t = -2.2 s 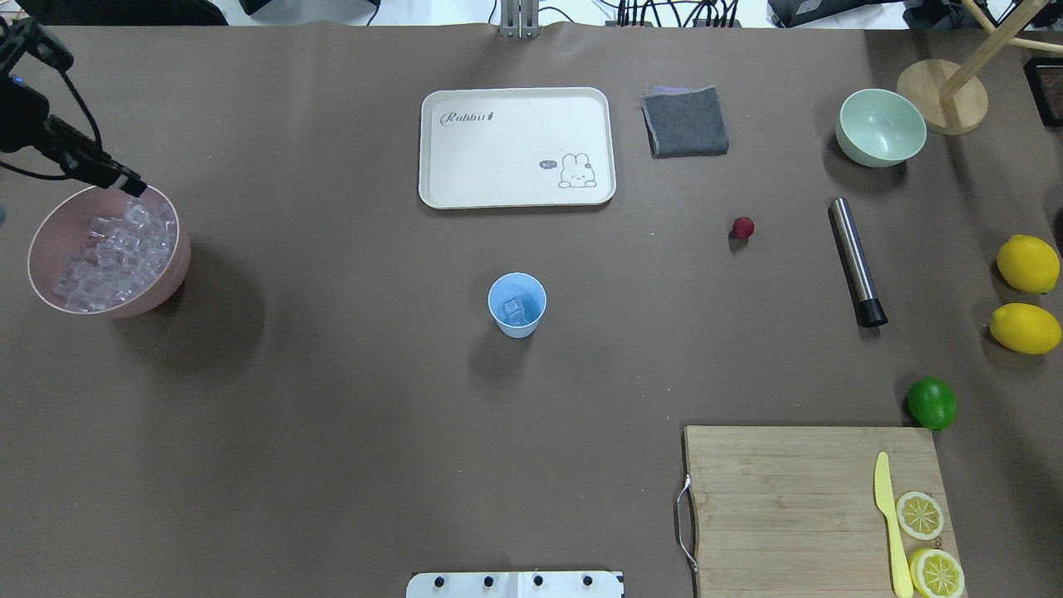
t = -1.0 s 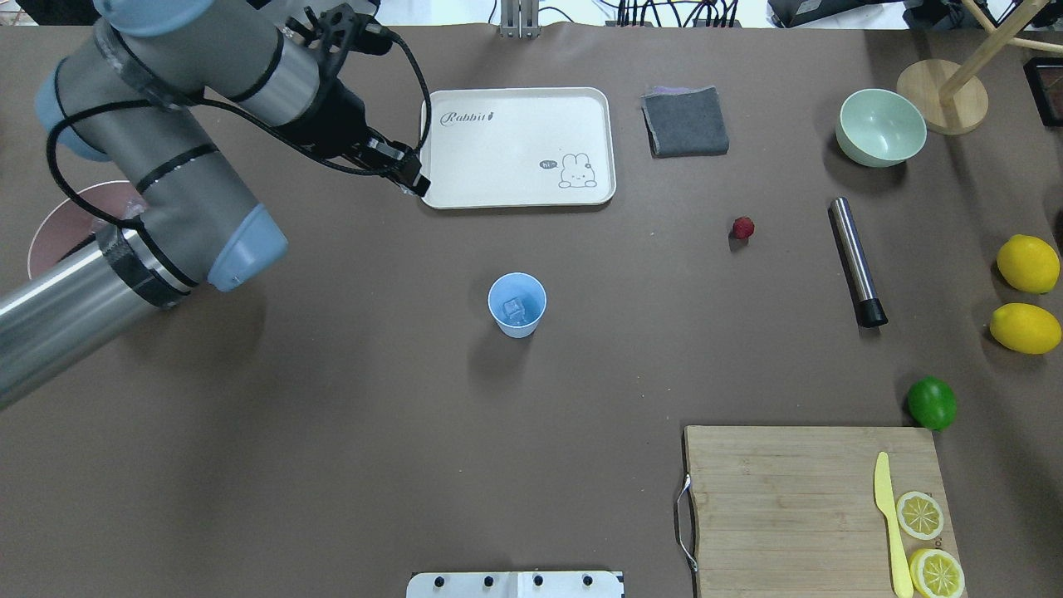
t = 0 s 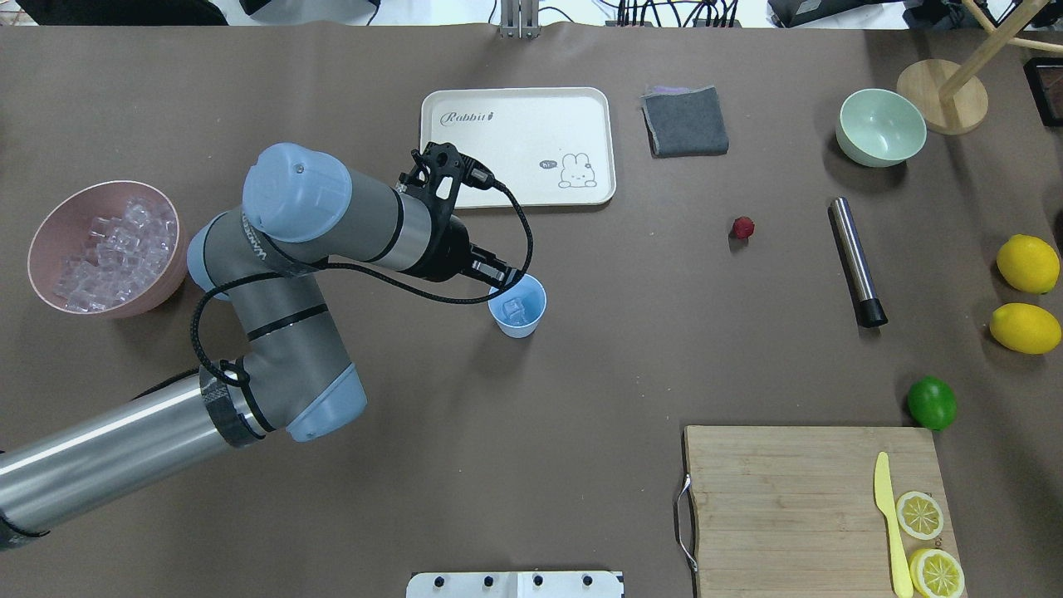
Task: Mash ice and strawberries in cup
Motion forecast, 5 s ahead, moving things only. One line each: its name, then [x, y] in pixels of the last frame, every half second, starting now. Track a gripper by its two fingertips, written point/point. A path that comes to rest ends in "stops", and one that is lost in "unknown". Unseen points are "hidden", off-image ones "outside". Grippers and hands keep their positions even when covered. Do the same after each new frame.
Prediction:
clear ice cube: [515, 286] [519, 310] [521, 314] [512, 312] stops
robot's left gripper: [505, 271]/[516, 278] [510, 299]/[522, 306] [518, 301]/[530, 307] [517, 288]/[529, 294] [514, 280]/[537, 292] [483, 256]/[531, 278] [371, 179]/[415, 202] [244, 109]/[290, 139] [62, 61]/[117, 92] outside outside
robot's right gripper: outside outside outside outside outside outside outside outside outside [1052, 174]/outside [913, 159]/[984, 151]

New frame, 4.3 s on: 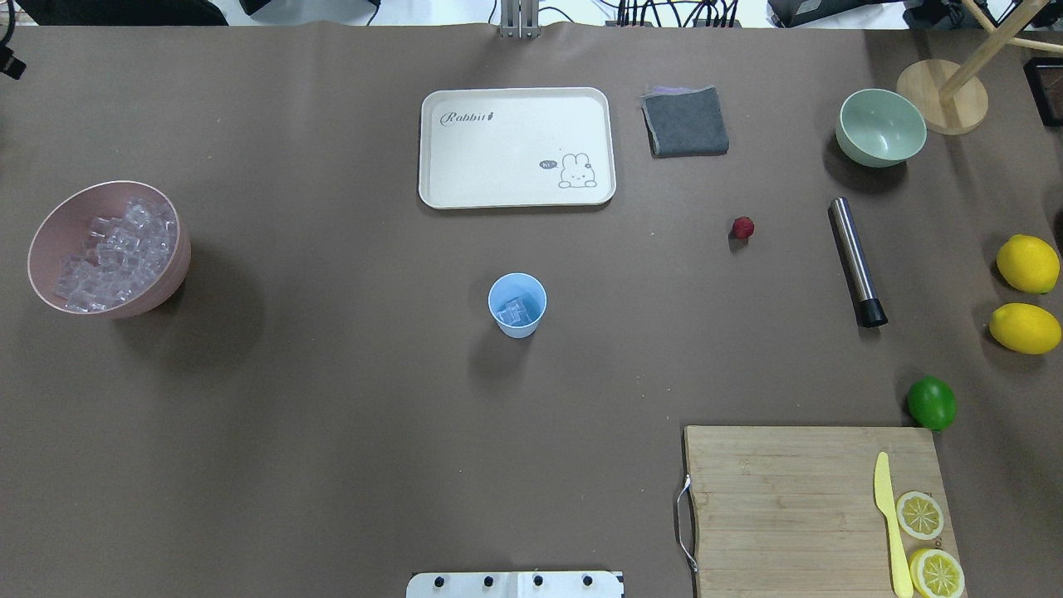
robot's left gripper: outside/[17, 72] outside outside outside outside outside outside outside outside outside outside
robot's right gripper: outside [981, 158]/[1050, 156] [840, 160]/[909, 150] [761, 177]/[829, 173] [711, 198]/[771, 203] [701, 215]/[760, 221] [709, 220]/[767, 226] [716, 220]/[771, 226] [719, 224]/[765, 228] [719, 233]/[752, 235] [730, 216]/[749, 217]

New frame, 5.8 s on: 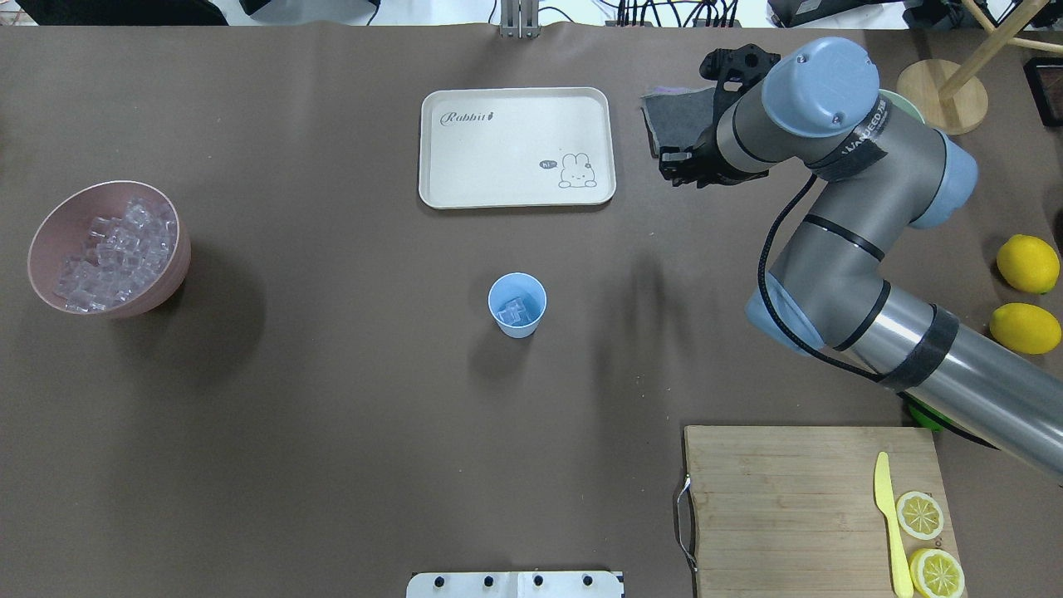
robot's right gripper: [677, 179]/[697, 181] [609, 199]/[630, 199] [556, 222]/[577, 221] [518, 259]/[539, 256] [511, 282]/[533, 278] [509, 298]/[531, 294] [501, 293]/[551, 282] [539, 237]/[603, 229] [673, 166]/[736, 169] [776, 169]/[840, 169] [826, 182]/[888, 178]

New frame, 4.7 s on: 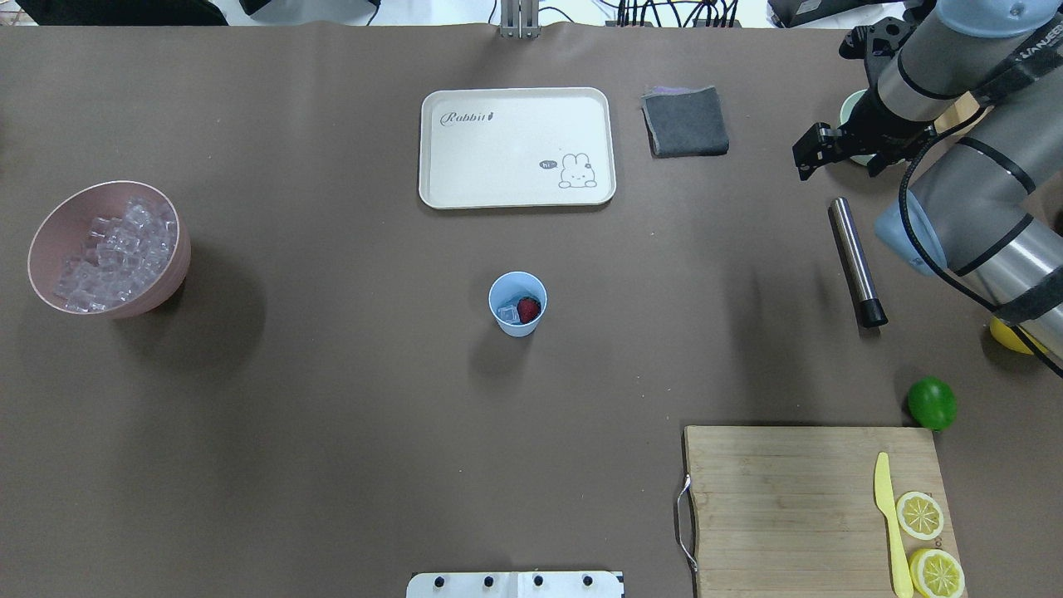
steel muddler with black tip: [857, 262] [857, 262] [857, 262] [857, 262] [857, 262] [857, 262] [858, 261] [859, 259] [856, 222] [841, 179] [758, 160]
robot's right gripper: [802, 176]/[865, 172] [835, 186]/[896, 181] [836, 206]/[895, 199] [825, 222]/[883, 213] [825, 224]/[878, 216] [826, 223]/[869, 216] [826, 223]/[861, 218] [832, 225]/[849, 222] [836, 197]/[854, 195] [822, 131]/[840, 129] [747, 75]/[767, 74]

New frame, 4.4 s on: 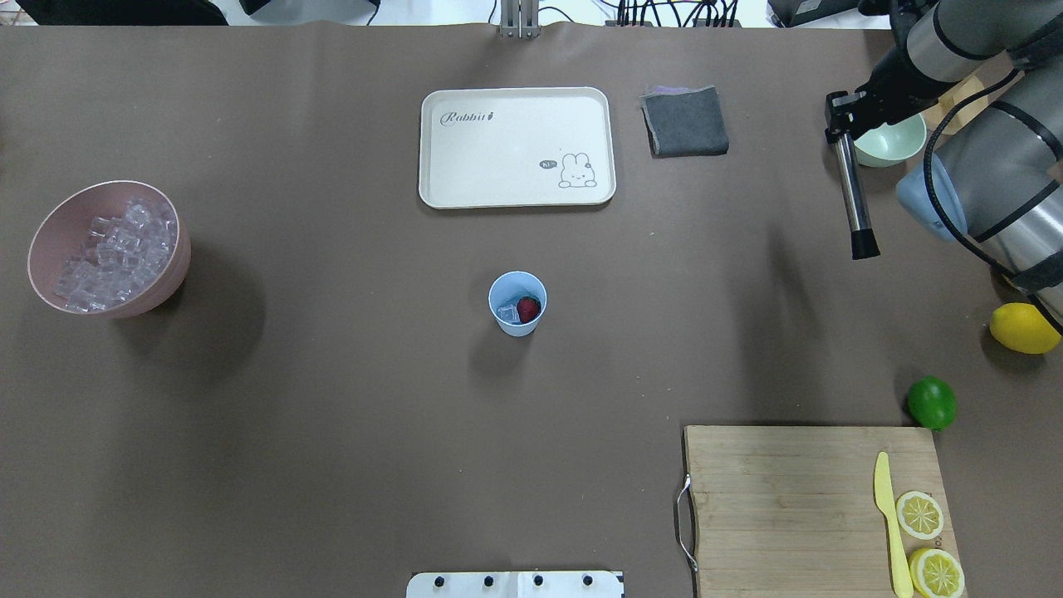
steel muddler with black tip: [852, 181] [769, 163] [685, 144] [602, 125] [544, 154] [516, 186] [514, 211] [521, 214] [518, 229] [516, 242] [514, 249]
robot's right gripper: [827, 140]/[846, 137] [756, 85]/[776, 84] [683, 33]/[704, 31] [587, 65]/[608, 61] [520, 101]/[544, 96] [502, 138]/[526, 133] [502, 165]/[526, 161] [509, 168]/[532, 164] [506, 185]/[528, 180] [503, 201]/[525, 196] [501, 210]/[522, 205]

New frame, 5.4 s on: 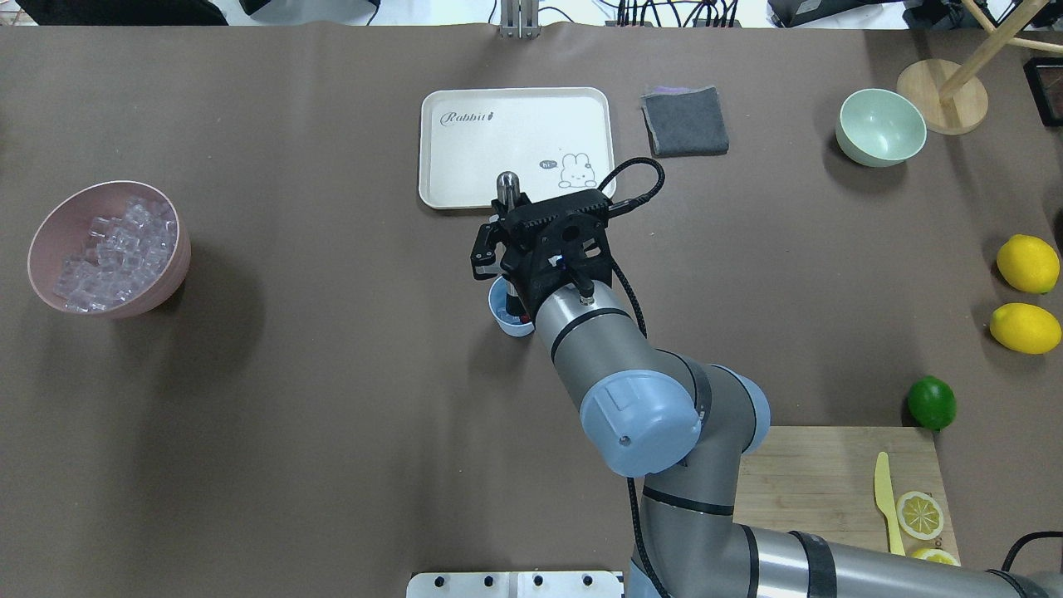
steel muddler with black tip: [512, 246] [516, 214] [516, 223] [515, 237] [514, 246] [518, 220] [522, 194] [572, 170] [665, 158] [759, 168] [827, 206]
robot's right gripper: [497, 202]/[519, 197] [500, 168]/[523, 162] [501, 180]/[523, 173] [499, 196]/[521, 190] [497, 209]/[518, 203] [496, 211]/[517, 205] [498, 164]/[520, 159] [549, 113]/[571, 108] [656, 103]/[675, 100] [748, 116]/[765, 116] [821, 158]/[837, 160]

